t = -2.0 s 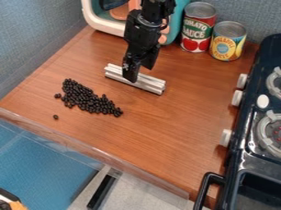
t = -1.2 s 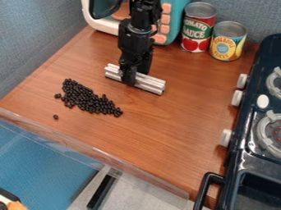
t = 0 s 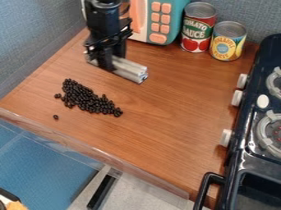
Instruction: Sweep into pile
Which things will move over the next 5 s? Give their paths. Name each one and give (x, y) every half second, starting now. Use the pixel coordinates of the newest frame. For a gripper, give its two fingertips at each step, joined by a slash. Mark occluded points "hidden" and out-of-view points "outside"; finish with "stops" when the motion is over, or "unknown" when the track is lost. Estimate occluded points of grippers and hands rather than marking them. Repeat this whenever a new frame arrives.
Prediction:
silver metal bar: (116, 67) (89, 86) (66, 93) (62, 104) (58, 115) (56, 119) (55, 120) (60, 111) (71, 103) (83, 100) (73, 91)
black beans: (86, 99) (86, 99) (86, 99) (86, 99) (86, 99) (86, 99) (86, 99) (87, 99) (88, 99) (92, 98) (93, 98)
black robot gripper: (108, 71)/(119, 61) (82, 92)/(95, 84) (58, 98)/(72, 89) (55, 109)/(69, 100) (51, 120)/(65, 111) (50, 124)/(63, 115) (49, 125)/(62, 115) (54, 115)/(67, 106) (64, 108)/(77, 99) (76, 106)/(88, 96) (67, 98)/(79, 88)

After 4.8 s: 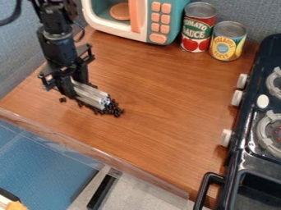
silver metal bar: (77, 91) (68, 93) (59, 110) (63, 116) (65, 116) (69, 112) (73, 106) (77, 100) (82, 94) (87, 87) (90, 83)
black beans: (93, 98) (93, 98) (93, 98) (93, 98) (93, 98) (93, 98) (93, 97) (94, 95) (97, 90) (101, 85) (102, 83)
black robot gripper: (70, 97)/(83, 87) (61, 100)/(74, 89) (54, 116)/(67, 106) (58, 122)/(70, 112) (59, 122)/(72, 112) (62, 118)/(74, 108) (66, 112)/(78, 102) (70, 106)/(82, 96) (76, 99)/(87, 89) (81, 93)/(92, 84) (84, 89)/(94, 79)

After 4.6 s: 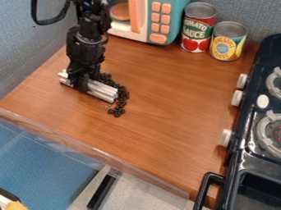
silver metal bar: (88, 86) (91, 82) (93, 78) (95, 84) (95, 97) (95, 110) (96, 118) (100, 114) (105, 104) (109, 97) (113, 90)
black beans: (102, 84) (103, 83) (103, 82) (104, 82) (104, 82) (104, 82) (104, 82) (104, 82) (105, 81) (105, 80) (106, 79)
black robot gripper: (82, 92)/(93, 82) (85, 88)/(95, 78) (87, 83)/(97, 73) (88, 89)/(98, 79) (88, 102)/(99, 92) (88, 115)/(100, 105) (89, 124)/(101, 114) (93, 121)/(104, 110) (98, 110)/(109, 100) (103, 103)/(113, 93) (108, 97)/(117, 87)

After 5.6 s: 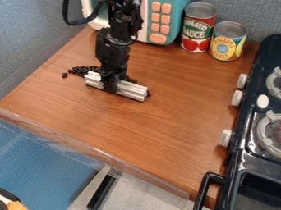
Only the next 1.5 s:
silver metal bar: (116, 86) (112, 89) (106, 91) (104, 102)
black robot gripper: (111, 93)/(120, 82) (106, 95)/(115, 84) (100, 98)/(109, 87) (98, 109)/(107, 98)

